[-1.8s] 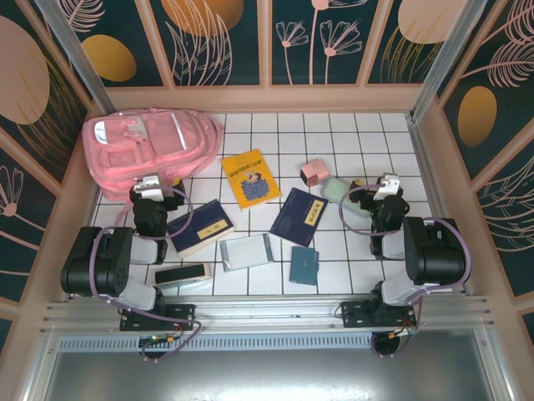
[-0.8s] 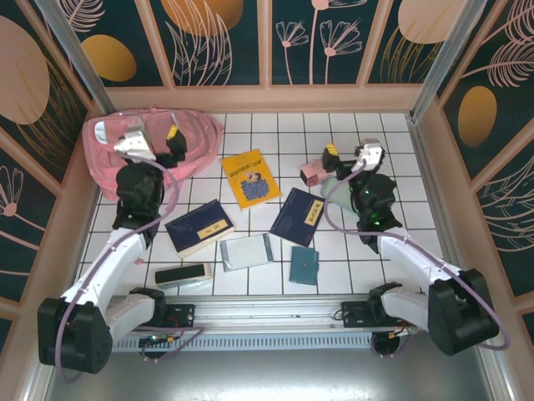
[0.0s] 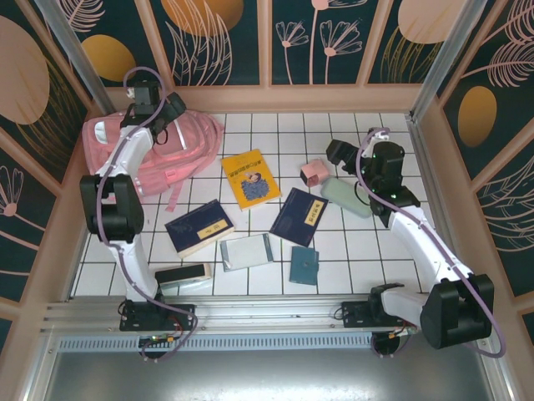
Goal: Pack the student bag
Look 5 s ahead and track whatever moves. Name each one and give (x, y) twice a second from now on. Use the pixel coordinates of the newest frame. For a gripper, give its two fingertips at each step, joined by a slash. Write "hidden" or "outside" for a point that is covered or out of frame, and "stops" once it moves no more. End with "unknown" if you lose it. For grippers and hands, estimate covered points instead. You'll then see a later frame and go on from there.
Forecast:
pink backpack: (150, 152) (150, 152) (151, 152) (153, 151) (195, 145) (235, 144) (229, 159) (225, 176) (227, 178) (216, 182) (197, 186)
thick navy book with yellow label: (200, 228) (200, 228) (200, 228) (200, 228) (200, 228) (196, 230) (190, 233) (191, 234) stops
robot's left gripper: (154, 119)/(175, 104) (170, 125)/(184, 112) (176, 128)/(185, 119) (187, 129)/(187, 128) (187, 96)/(187, 96) (243, 110)/(243, 110) (234, 133)/(235, 133) (235, 143)/(235, 143) (244, 150)/(244, 151) (223, 121)/(242, 123) (210, 149)/(237, 145)
robot's right gripper: (333, 144)/(355, 153) (333, 152)/(356, 161) (333, 154)/(355, 162) (330, 157)/(351, 165) (290, 159)/(311, 163) (274, 164)/(294, 163) (238, 219)/(258, 203) (293, 178)/(312, 180) (282, 173)/(290, 182) (268, 183)/(269, 183) (246, 204)/(249, 203)

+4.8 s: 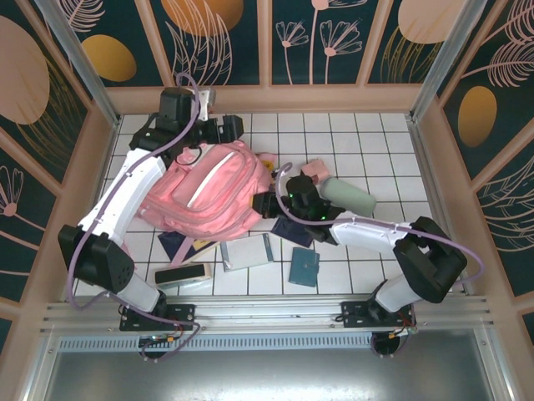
pink backpack: (203, 188) (188, 184) (188, 184) (186, 184) (185, 184) (185, 184) (185, 179) (194, 173) (212, 177) (214, 181) (216, 185)
robot's left gripper: (215, 128)/(240, 125) (210, 163)/(238, 157) (216, 171)/(245, 169) (216, 167)/(241, 165) (208, 164)/(233, 160) (214, 174)/(236, 171) (226, 167)/(227, 167) (231, 156)/(232, 156) (226, 177)/(226, 177) (226, 183)/(227, 183) (225, 187)/(226, 187)
robot's right gripper: (252, 199)/(254, 199) (246, 203)/(249, 203) (246, 206)/(249, 205) (245, 205)/(248, 204) (245, 205)/(248, 205) (245, 205)/(248, 205) (243, 204)/(246, 204) (204, 220)/(225, 208) (245, 194)/(264, 179) (277, 174)/(291, 158) (285, 196)/(294, 181)

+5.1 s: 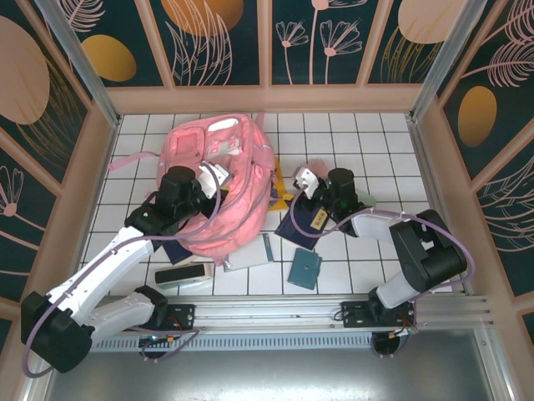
pink backpack: (216, 185) (216, 185) (216, 185) (216, 185) (216, 185) (216, 185) (217, 183) (217, 180) (217, 176) (213, 169) (207, 167)
robot's left gripper: (225, 186)/(226, 187) (225, 187)/(225, 188) (225, 187)/(226, 188) (225, 187)/(226, 188) (225, 187)/(226, 188) (225, 187)/(226, 188) (225, 185)/(225, 185) (229, 173)/(230, 173) (230, 168)/(231, 168) (226, 152)/(227, 152) (224, 148)/(225, 148)
robot's right gripper: (284, 194)/(294, 179) (276, 191)/(283, 181) (273, 188)/(279, 179) (272, 184)/(275, 180) (274, 184)/(274, 184) (271, 183)/(273, 180) (272, 181)/(272, 181) (271, 188)/(271, 188) (266, 197)/(266, 197) (261, 193)/(261, 192) (245, 186)/(246, 186)

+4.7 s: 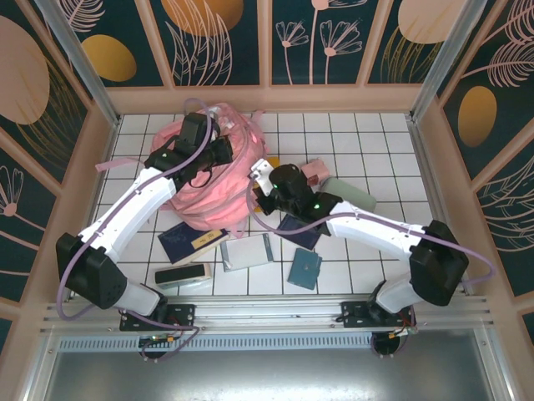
pink backpack: (210, 167) (204, 166) (200, 165) (194, 164) (194, 167) (197, 172) (198, 175) (199, 175) (201, 175) (202, 179) (202, 181)
robot's left gripper: (226, 148)/(227, 148) (222, 146)/(223, 146) (218, 147)/(219, 147) (212, 147)/(213, 147) (218, 143)/(223, 141) (224, 160)/(240, 158) (216, 172)/(234, 173) (225, 184)/(237, 185) (230, 177)/(230, 177) (219, 167)/(220, 167) (219, 169)/(220, 169)
robot's right gripper: (257, 187)/(257, 187) (240, 189)/(241, 189) (236, 196)/(236, 196) (222, 199)/(223, 199) (262, 167)/(262, 167) (259, 164)/(259, 164) (261, 167)/(261, 166) (266, 170)/(268, 168) (277, 163)/(280, 161) (280, 177)/(284, 167) (274, 197)/(276, 185)

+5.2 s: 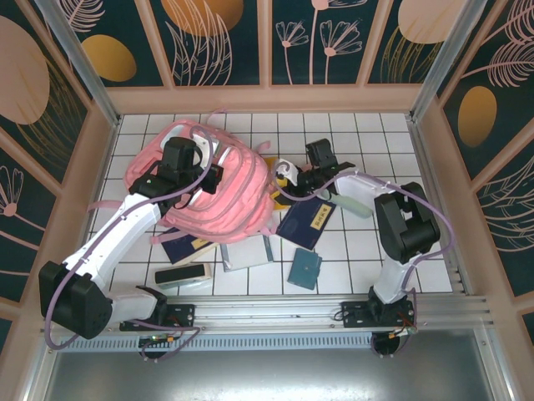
pink backpack: (202, 181) (200, 181) (198, 181) (198, 177) (197, 174) (194, 171) (190, 166) (187, 165) (184, 164) (183, 163) (187, 165)
robot's left gripper: (220, 169)/(220, 169) (220, 169)/(220, 169) (215, 167)/(216, 167) (221, 158)/(221, 158) (220, 155)/(220, 154) (218, 148)/(218, 148) (216, 144)/(216, 143) (211, 144)/(212, 144) (206, 140)/(207, 139) (204, 145)/(204, 145) (204, 142)/(214, 131)
robot's right gripper: (271, 197)/(273, 186) (269, 194)/(271, 183) (269, 190)/(269, 190) (271, 184)/(271, 184) (261, 195)/(261, 195) (245, 204)/(245, 204) (233, 203)/(233, 203) (207, 210)/(207, 210) (225, 203)/(225, 203) (210, 210)/(211, 210) (260, 175)/(261, 175)

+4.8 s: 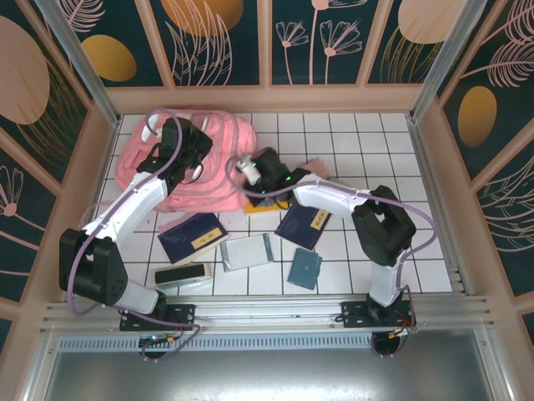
pink backpack: (186, 162) (189, 170) (192, 168) (195, 167) (195, 167) (196, 168) (195, 168) (194, 167) stops
robot's left gripper: (205, 141)/(206, 140) (199, 148)/(215, 138) (211, 168)/(236, 175) (217, 172)/(233, 179) (230, 175)/(231, 175) (227, 167)/(240, 177) (235, 179)/(237, 180) (230, 177)/(230, 177) (227, 172)/(228, 173) (224, 166)/(225, 166) (223, 166)/(224, 166)
robot's right gripper: (247, 189)/(247, 189) (259, 176)/(259, 176) (262, 175)/(262, 175) (263, 174)/(263, 174) (264, 173)/(264, 173) (264, 175)/(264, 175) (265, 179)/(265, 178) (266, 174)/(268, 172) (263, 183)/(271, 172) (258, 182)/(264, 175) (259, 180)/(259, 180)

